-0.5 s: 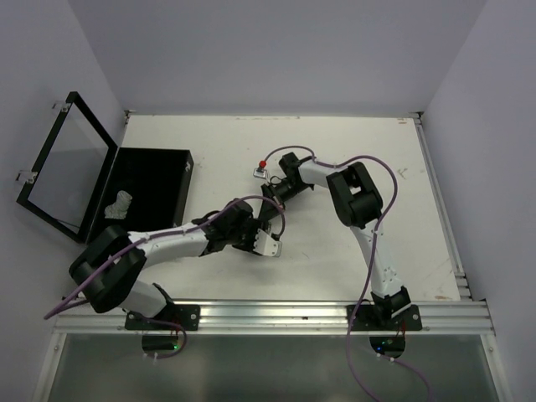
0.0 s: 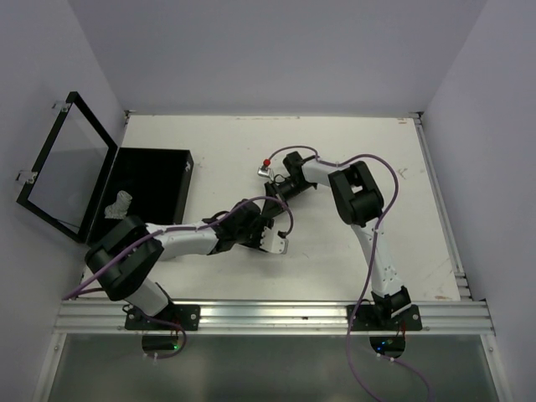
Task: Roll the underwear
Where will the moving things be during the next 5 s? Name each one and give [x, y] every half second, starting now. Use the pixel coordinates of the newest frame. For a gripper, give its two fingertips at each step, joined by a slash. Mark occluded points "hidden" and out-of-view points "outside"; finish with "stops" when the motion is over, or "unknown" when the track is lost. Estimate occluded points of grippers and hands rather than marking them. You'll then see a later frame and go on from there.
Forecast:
grey rolled underwear: hidden hidden hidden hidden [260, 216] [210, 182] [130, 205] hidden hidden hidden hidden
robot's left gripper: [260, 221]/[258, 234] [260, 224]/[258, 232] [262, 227]/[259, 234] [275, 226]/[273, 233] [273, 225]/[272, 231] [214, 179]/[218, 184] [115, 196]/[121, 200] [103, 225]/[109, 229] [103, 226]/[108, 231] [113, 233]/[117, 237] [115, 235]/[120, 239]
robot's right gripper: [260, 223]/[261, 223] [262, 225]/[262, 225] [263, 220]/[266, 220] [282, 192]/[288, 192] [297, 182]/[307, 182] [301, 183]/[312, 181] [303, 185]/[315, 182] [304, 187]/[318, 185] stops

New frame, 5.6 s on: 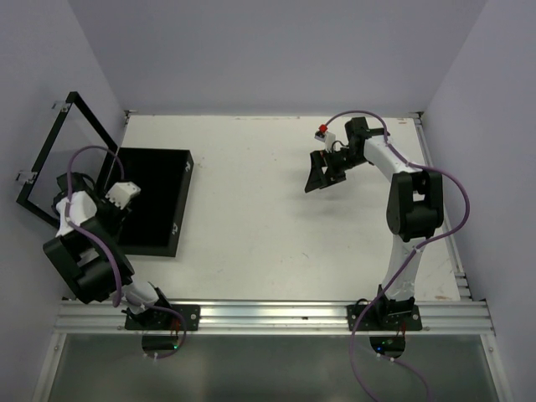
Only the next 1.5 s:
robot's left gripper: [105, 223]/[117, 232] [105, 192]/[116, 205] [194, 141]/[207, 166] [235, 193]/[249, 213]
robot's right gripper: [306, 190]/[319, 187] [306, 190]/[319, 187] [312, 187]/[326, 179] [318, 218]/[335, 206]

